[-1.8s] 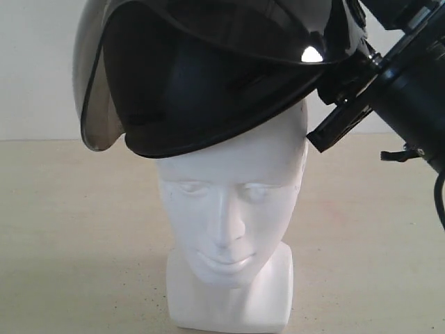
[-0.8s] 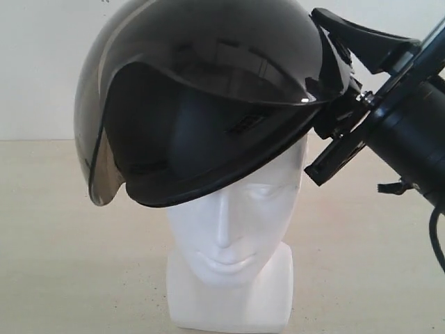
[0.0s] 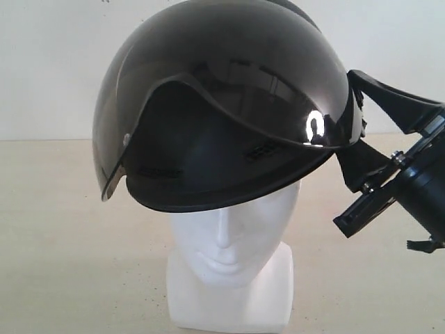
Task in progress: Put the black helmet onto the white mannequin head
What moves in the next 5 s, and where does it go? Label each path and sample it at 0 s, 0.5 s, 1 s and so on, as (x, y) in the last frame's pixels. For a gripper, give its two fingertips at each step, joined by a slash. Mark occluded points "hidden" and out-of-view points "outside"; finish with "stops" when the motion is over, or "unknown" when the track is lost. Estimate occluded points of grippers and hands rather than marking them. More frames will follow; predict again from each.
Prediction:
black helmet with tinted visor: (227, 104) (229, 103) (231, 103) (234, 103) (236, 103) (238, 103) (239, 104) (243, 104) (248, 103) stops
right gripper: (350, 72)/(332, 141) (353, 80)/(334, 149) (355, 88)/(336, 158) (360, 95)/(339, 162) (363, 102)/(339, 167) (364, 109)/(338, 171) (365, 117)/(338, 176) (368, 132)/(335, 187) (376, 142)/(352, 187) (382, 129)/(379, 156) outside

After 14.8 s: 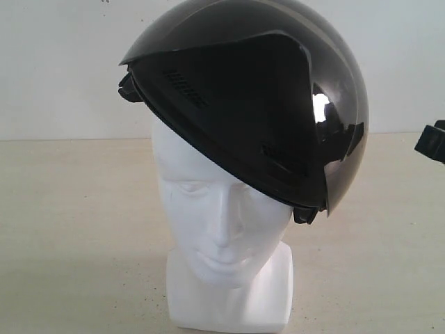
right gripper: outside outside outside outside outside (426, 84)/(423, 98) (415, 88)/(412, 102) (396, 146)/(394, 159) (376, 178)/(374, 191) (368, 185)/(366, 198) (365, 179)/(363, 192)

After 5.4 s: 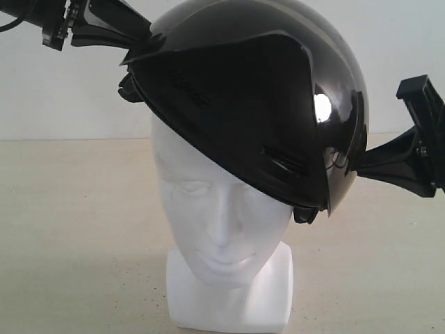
black helmet with tinted visor: (250, 96) (249, 93) (236, 79) (235, 77) (232, 74) (230, 72) stops
right gripper: (354, 159)/(353, 170) (362, 125)/(362, 141) (357, 88)/(357, 103) (356, 87)/(356, 104) (355, 77)/(355, 95) (350, 68)/(350, 85) (352, 70)/(352, 87) (356, 4)/(354, 5) (331, 7)/(328, 25) (302, 16)/(300, 35) (274, 25)/(271, 45)
left gripper: (151, 28)/(143, 46) (137, 49)/(127, 68) (122, 83)/(115, 99) (118, 81)/(110, 96) (125, 144)/(115, 158) (83, 127)/(74, 143) (101, 71)/(96, 88) outside (136, 8)/(128, 25) (125, 40)/(116, 57) (114, 71)/(104, 89)

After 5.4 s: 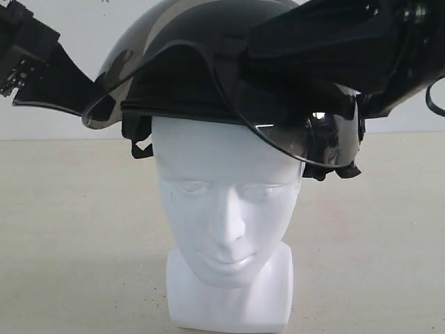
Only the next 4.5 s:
black helmet with tinted visor: (228, 74) (227, 77) (230, 78) (231, 79) (231, 79) (233, 87) (236, 100) (240, 121) (241, 127) (238, 135)
right gripper: (251, 32)/(248, 54) (261, 109)/(268, 135) (318, 41)/(321, 54) (343, 2)/(344, 11) (319, 8)/(320, 26) (301, 4)/(304, 20) (280, 8)/(283, 24) (260, 32)/(257, 52) (271, 51)/(268, 74) (281, 79)/(281, 104)
left gripper: (105, 97)/(95, 115) (99, 95)/(93, 113) outside outside (171, 0)/(167, 8) (169, 7)/(165, 22) (164, 19)/(159, 40) (150, 48)/(145, 70) (147, 82)/(140, 102) (143, 115)/(137, 136)

